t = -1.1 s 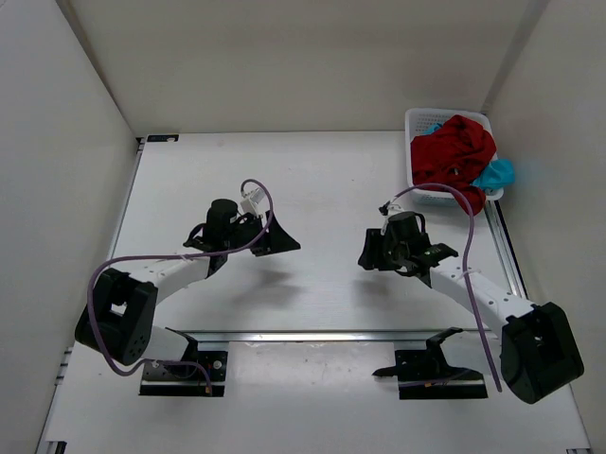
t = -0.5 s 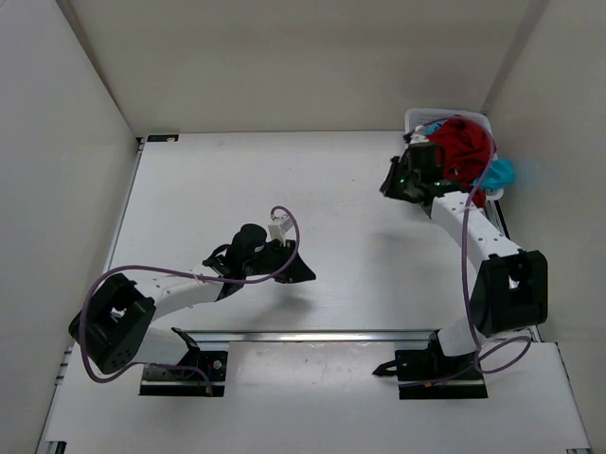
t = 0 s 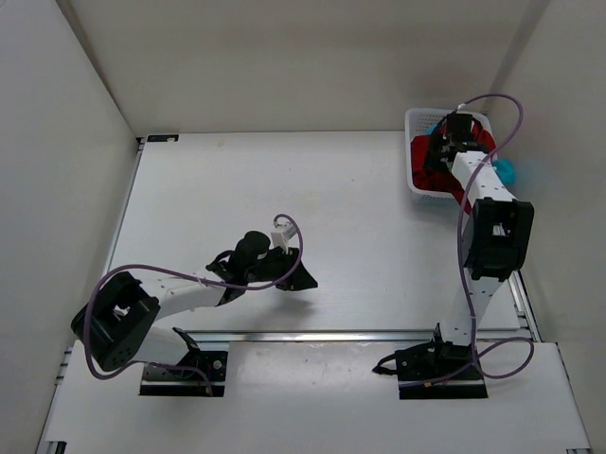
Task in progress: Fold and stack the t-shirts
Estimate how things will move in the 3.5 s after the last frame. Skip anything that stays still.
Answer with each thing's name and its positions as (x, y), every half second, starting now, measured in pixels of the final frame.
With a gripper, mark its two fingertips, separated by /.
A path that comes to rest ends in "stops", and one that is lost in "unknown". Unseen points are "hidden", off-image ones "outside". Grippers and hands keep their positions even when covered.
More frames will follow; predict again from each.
red t-shirt: (453, 158) (452, 159) (403, 134) (342, 164) (300, 254) (302, 249) stops
robot's left gripper: (313, 283)/(317, 284) (310, 279)/(314, 279) (295, 256)/(299, 256) (254, 228)/(260, 223) (237, 218)/(242, 210) (234, 230)/(245, 222) (211, 261)/(231, 250) (234, 257)/(234, 257)
robot's right gripper: (429, 167)/(445, 171) (443, 175)/(445, 175) (407, 70)/(410, 70) (385, 59)/(387, 58) (353, 173)/(355, 174) (364, 204)/(367, 205) (379, 257)/(397, 261) (381, 246)/(383, 247)

